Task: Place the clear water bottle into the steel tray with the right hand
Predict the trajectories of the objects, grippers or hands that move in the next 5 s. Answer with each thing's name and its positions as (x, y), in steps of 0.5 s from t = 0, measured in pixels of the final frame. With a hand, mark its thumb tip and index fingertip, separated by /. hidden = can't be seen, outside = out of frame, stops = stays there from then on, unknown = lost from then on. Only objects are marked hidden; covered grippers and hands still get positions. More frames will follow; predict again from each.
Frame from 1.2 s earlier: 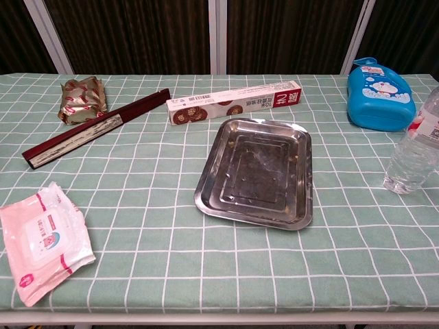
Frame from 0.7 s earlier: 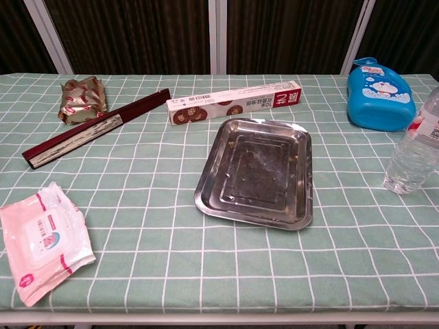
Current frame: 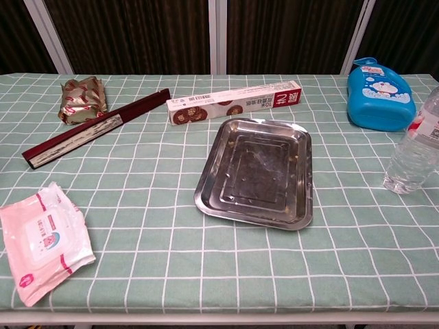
clear water bottle: (421, 140) (421, 140) (421, 140) (420, 136) (420, 126) (397, 93) (372, 66) (367, 62) (393, 47) (305, 63) (289, 56)
right robot hand: outside outside (416, 149)/(416, 91) (407, 145)/(412, 98) (399, 134)/(408, 99) (371, 102)/(384, 71) (341, 77)/(358, 46) (335, 74)/(353, 43) (360, 60)/(378, 28) (273, 77)/(291, 46) (258, 71)/(276, 39)

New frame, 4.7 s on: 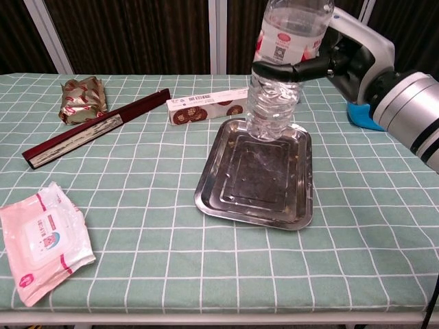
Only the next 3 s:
clear water bottle: (286, 53) (292, 58) (307, 67) (291, 67) (269, 101) (262, 115) (264, 115)
right robot hand: (254, 66)/(273, 36) (261, 74)/(279, 42) (278, 83)/(295, 51) (262, 84)/(278, 52) (245, 115)/(258, 84) (244, 143)/(251, 103) (265, 144)/(268, 84)

